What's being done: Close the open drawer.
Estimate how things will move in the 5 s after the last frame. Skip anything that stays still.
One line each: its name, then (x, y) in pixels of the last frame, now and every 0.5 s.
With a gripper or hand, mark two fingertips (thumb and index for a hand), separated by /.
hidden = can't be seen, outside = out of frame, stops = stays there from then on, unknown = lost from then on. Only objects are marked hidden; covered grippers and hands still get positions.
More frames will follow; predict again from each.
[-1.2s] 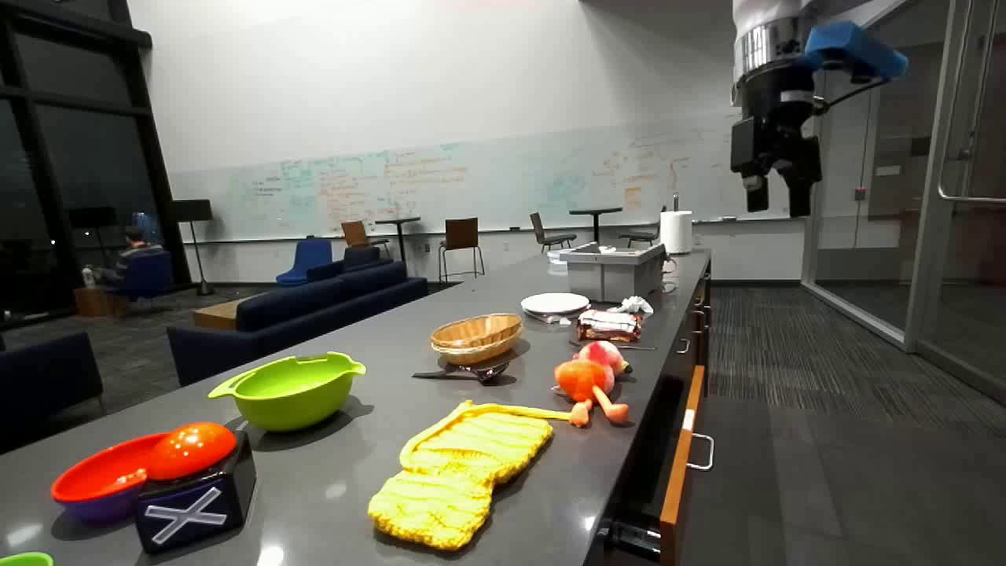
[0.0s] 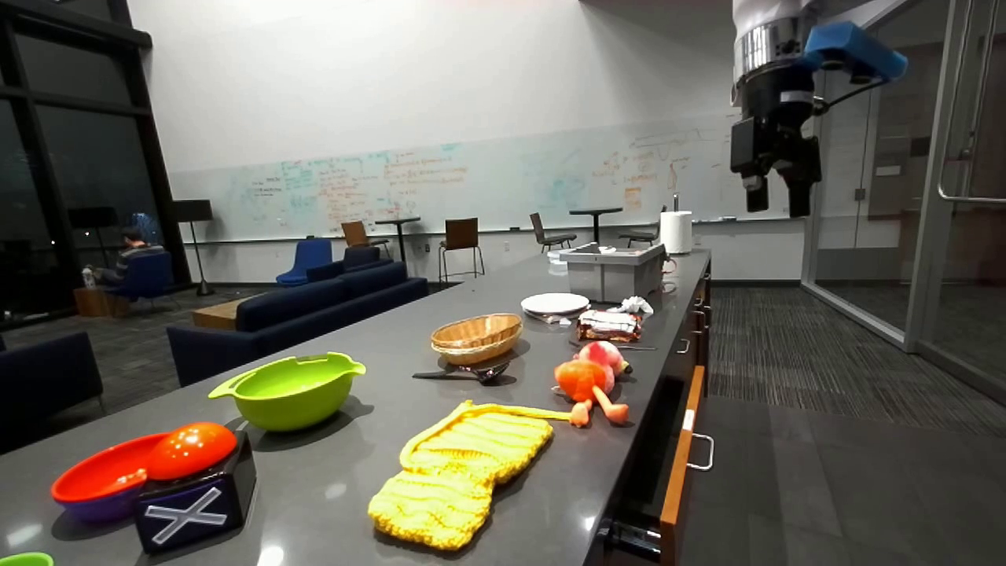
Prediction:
gripper: (798, 217)/(760, 211) (780, 222)/(748, 219) (748, 251)/(720, 256) (754, 280)/(726, 291) (771, 311)/(739, 322) (778, 324)/(744, 334) (776, 328)/(742, 339) (773, 339)/(741, 349) (774, 380)/(743, 381) (757, 400)/(725, 397) (746, 404)/(721, 402)

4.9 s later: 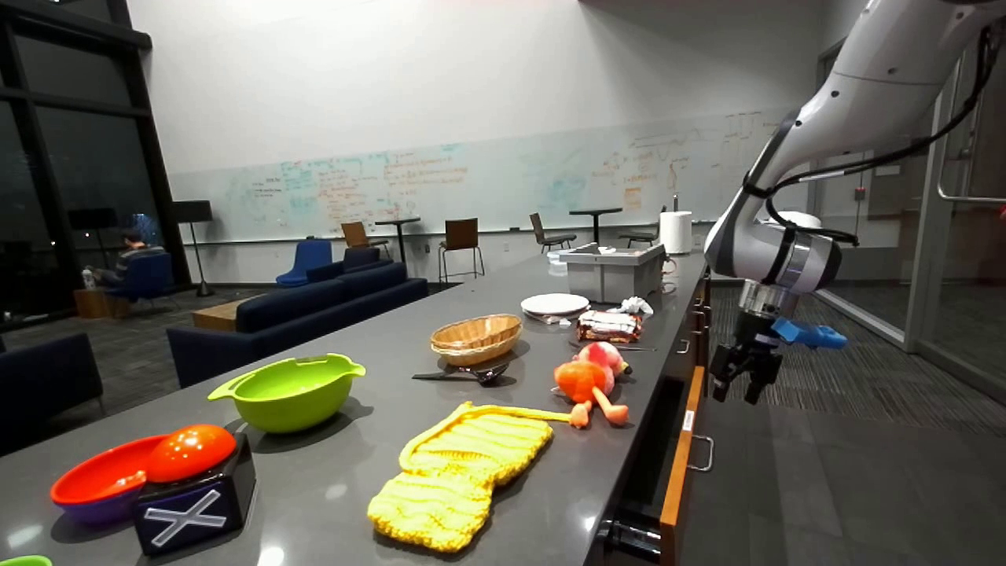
wooden drawer with metal handle: (673, 464) (673, 464) (673, 464) (670, 464) (664, 464) (655, 463) (649, 462) stops
small clear container with red top: hidden (959, 213) (868, 204) hidden hidden (668, 256) stops
human hand on the left: outside (957, 208)/(947, 219) (860, 198)/(849, 206) outside outside (670, 244)/(663, 250) outside outside outside outside outside
gripper: (750, 403)/(720, 401) (733, 407)/(721, 406) (715, 412)/(715, 412) (706, 418)/(705, 418) (692, 419)/(692, 419) (675, 418)/(675, 418) (664, 416)/(664, 416) (653, 425)/(653, 424) (660, 420)/(660, 419) (710, 413)/(709, 412) (755, 418)/(746, 413)

